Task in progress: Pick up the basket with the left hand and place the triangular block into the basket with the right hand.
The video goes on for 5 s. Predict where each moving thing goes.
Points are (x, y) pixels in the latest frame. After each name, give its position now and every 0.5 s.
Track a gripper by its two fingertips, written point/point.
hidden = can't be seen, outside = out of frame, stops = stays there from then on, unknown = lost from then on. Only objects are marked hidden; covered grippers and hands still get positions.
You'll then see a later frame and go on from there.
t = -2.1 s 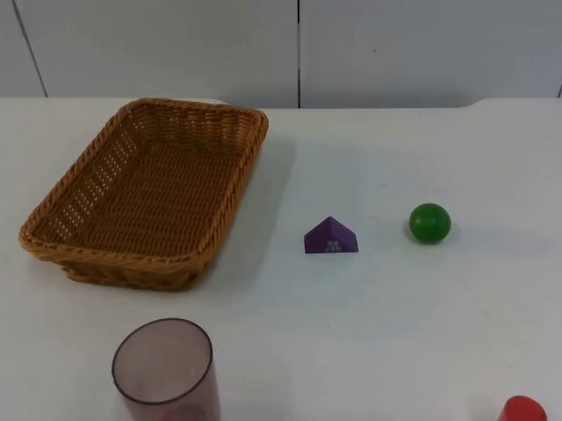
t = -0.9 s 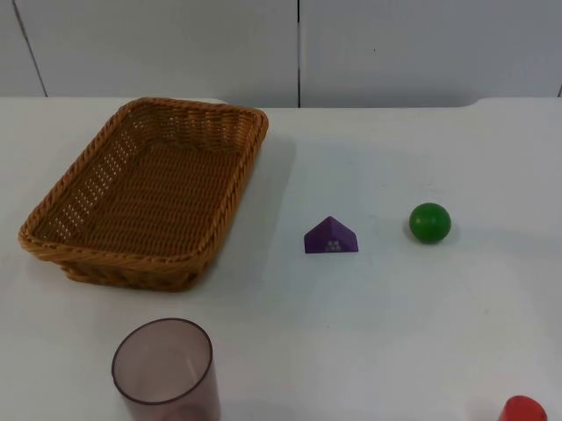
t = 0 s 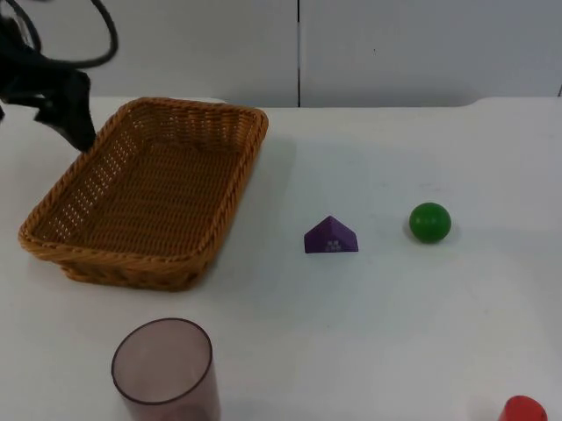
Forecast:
brown wicker basket: (149, 193) (149, 193) (155, 190) (147, 146) (130, 62) (98, 112) (86, 174) (90, 182) stops
purple triangular block: (331, 237) (331, 237) (331, 237) (331, 237) (331, 237) (331, 237) (331, 237) (331, 237) (331, 237) (331, 237) (359, 172)
left gripper: (0, 120)/(87, 149) (36, 192)/(112, 212) (64, 194)/(107, 208) (65, 150)/(88, 159) (43, 74)/(67, 80) outside outside outside outside outside outside
right gripper: outside outside outside outside outside outside outside outside (362, 173)/(365, 132) (343, 244)/(344, 206) (361, 194)/(363, 163)

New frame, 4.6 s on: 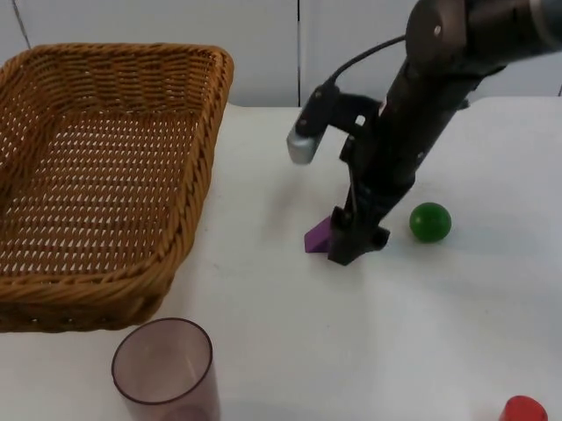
brown wicker basket: (93, 186) (92, 184) (91, 182) (90, 180) (90, 178) (90, 174) (91, 171) (91, 168) (102, 140) (155, 125) (245, 160)
purple triangular block: (331, 237) (366, 156) (401, 75) (430, 9) (242, 13) (146, 94) (123, 145) (124, 152) (140, 125) (194, 114) (272, 155)
left gripper: outside outside outside outside outside outside outside outside outside (60, 152)/(82, 156) (166, 179)/(187, 184)
right gripper: (338, 261)/(339, 225) (367, 177)/(369, 147) (395, 93)/(399, 70) (419, 24)/(424, 7) (229, 28)/(239, 11) (112, 102)/(143, 86) (63, 88)/(103, 65) outside outside outside outside

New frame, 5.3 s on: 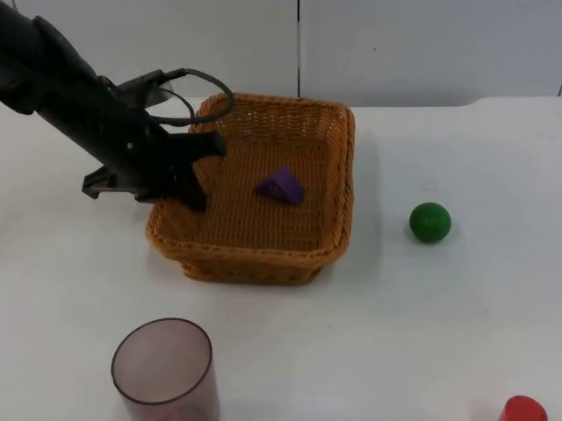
left gripper: (179, 204)/(202, 210) (143, 180)/(221, 160) (68, 39)/(167, 23) outside outside outside outside outside outside outside outside

